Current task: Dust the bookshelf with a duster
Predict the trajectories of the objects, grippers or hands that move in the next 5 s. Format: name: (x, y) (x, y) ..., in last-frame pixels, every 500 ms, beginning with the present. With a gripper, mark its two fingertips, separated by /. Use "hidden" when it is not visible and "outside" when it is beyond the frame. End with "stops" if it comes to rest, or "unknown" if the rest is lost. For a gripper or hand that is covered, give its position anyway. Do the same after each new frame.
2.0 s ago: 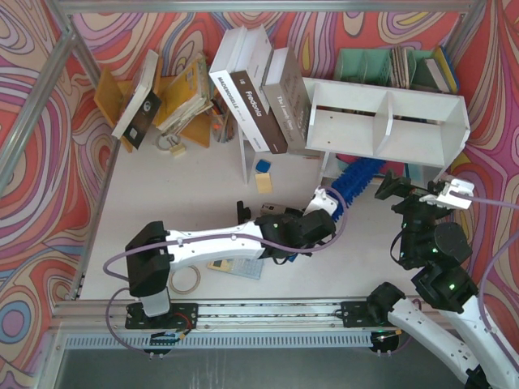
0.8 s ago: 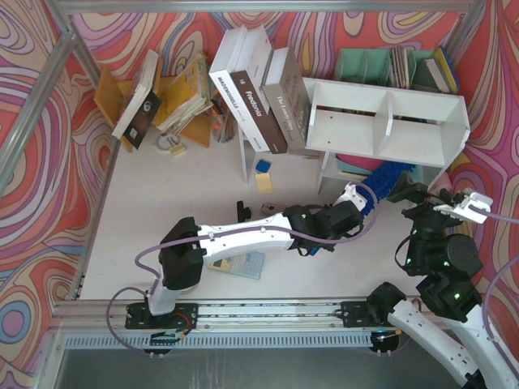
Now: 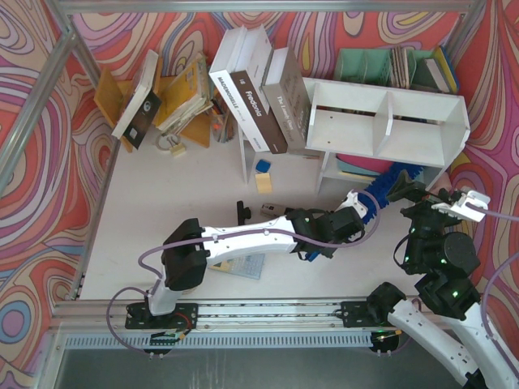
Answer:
blue duster: (367, 206) (366, 206) (367, 209) (368, 213) (366, 217) (359, 208) (333, 207) (306, 206) (324, 206) (331, 210) (314, 209)
robot's left gripper: (325, 240)/(331, 246) (322, 240)/(329, 245) (321, 248)/(327, 254) (321, 247)/(327, 253) (316, 255)/(321, 261) (316, 243)/(322, 249) (301, 245)/(307, 250) (270, 242)/(278, 246) (295, 239)/(302, 244) (308, 244)/(314, 249) (271, 238)/(278, 243)

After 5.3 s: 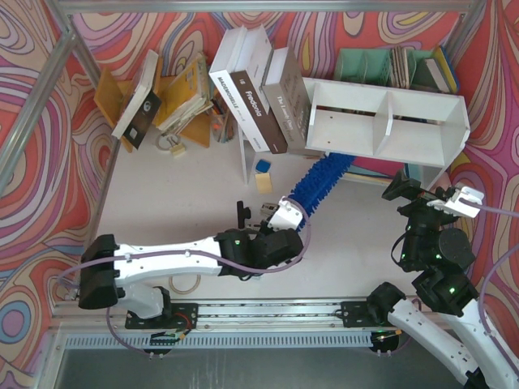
blue duster: (301, 207) (345, 206) (366, 207) (330, 207) (312, 205) (310, 200) (311, 193) (316, 198) (316, 198) (316, 200) (322, 200)
robot's left gripper: (271, 239)/(278, 244) (313, 234)/(319, 239) (330, 239)/(336, 245) (303, 235)/(309, 240) (288, 234)/(296, 238) (292, 236)/(300, 239) (290, 226)/(298, 229) (292, 232)/(300, 235) (292, 232)/(299, 235) (292, 240)/(299, 243) (294, 235)/(302, 238)

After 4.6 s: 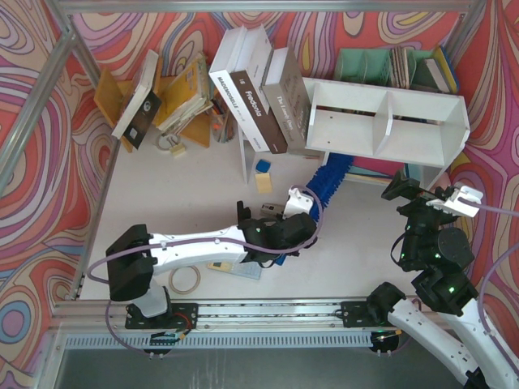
blue duster: (316, 200) (324, 199) (327, 192) (335, 200) (341, 195) (350, 199) (360, 198) (365, 207) (367, 209) (366, 216) (390, 220)
robot's left gripper: (291, 237)/(298, 241) (296, 240)/(303, 244) (297, 229)/(304, 234) (302, 242)/(309, 247) (310, 228)/(317, 233) (310, 238)/(317, 243) (324, 231)/(331, 237) (323, 238)/(329, 244) (323, 242)/(329, 249) (315, 246)/(320, 253) (323, 242)/(326, 251)
robot's right gripper: (402, 170)/(436, 185) (402, 170)/(436, 185) (402, 170)/(436, 185) (402, 170)/(436, 185) (402, 170)/(436, 185) (402, 170)/(436, 185) (402, 170)/(436, 185) (402, 170)/(436, 185) (402, 170)/(436, 185) (413, 160)/(448, 174) (421, 150)/(457, 164)

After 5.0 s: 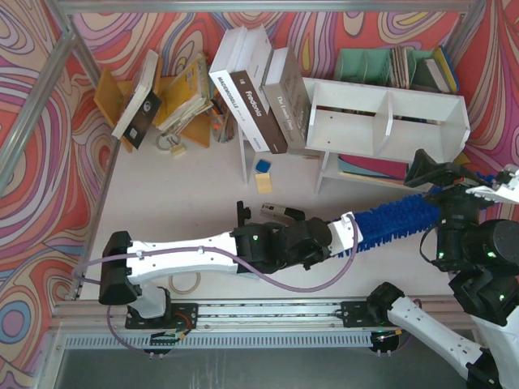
blue duster: (391, 220) (389, 215) (387, 210) (385, 204) (381, 212) (376, 219) (371, 226) (364, 229) (355, 231) (335, 234) (316, 229)
robot's left gripper: (323, 241)/(327, 249) (335, 202)/(339, 210) (341, 210)/(344, 218) (330, 220)/(333, 228) (332, 218)/(336, 225) (322, 239)/(326, 246) (321, 236)/(325, 243) (320, 235)/(324, 242) (308, 247)/(312, 254) (283, 258)/(287, 265) (263, 265)/(268, 271)
robot's right gripper: (422, 150)/(459, 164) (432, 149)/(468, 164) (432, 149)/(469, 164) (431, 150)/(467, 165) (427, 151)/(462, 167) (427, 152)/(462, 167) (427, 152)/(463, 167) (418, 156)/(454, 170) (415, 157)/(451, 172) (412, 160)/(448, 174) (411, 160)/(446, 175)

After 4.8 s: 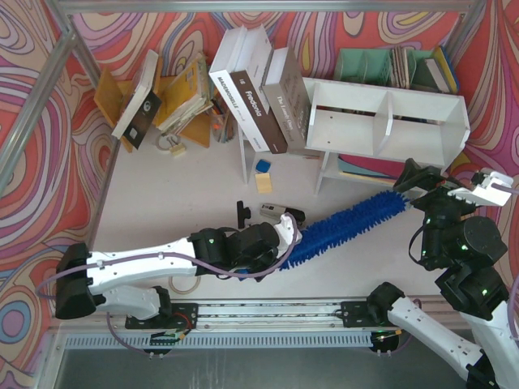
blue duster: (324, 235) (307, 222) (299, 220) (324, 224) (349, 225) (331, 227) (302, 225) (301, 221) (335, 226) (351, 226) (317, 222)
robot's left gripper: (270, 263)/(274, 270) (261, 259)/(267, 265) (266, 255)/(273, 259) (290, 251)/(296, 256) (315, 250)/(320, 256) (300, 253)/(305, 259) (264, 254)/(270, 259) (265, 251)/(272, 256) (300, 248)/(305, 254) (313, 248)/(318, 254) (281, 248)/(287, 253)
robot's right gripper: (412, 160)/(447, 174) (407, 160)/(443, 175) (382, 161)/(421, 168) (387, 170)/(424, 179) stops

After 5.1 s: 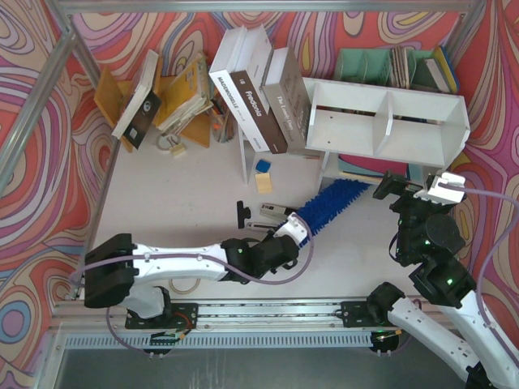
blue duster: (311, 221) (298, 221) (328, 222) (349, 224) (349, 228) (346, 231) (345, 228) (349, 222) (353, 218) (356, 211) (358, 211)
robot's left gripper: (274, 247)/(280, 253) (259, 251)/(265, 256) (296, 245)/(302, 251) (311, 246)/(316, 252) (306, 256)/(310, 262) (308, 246)/(313, 252) (302, 253)/(307, 259) (311, 243)/(316, 249) (312, 244)/(317, 250) (317, 233)/(323, 239) (321, 237)/(326, 242)

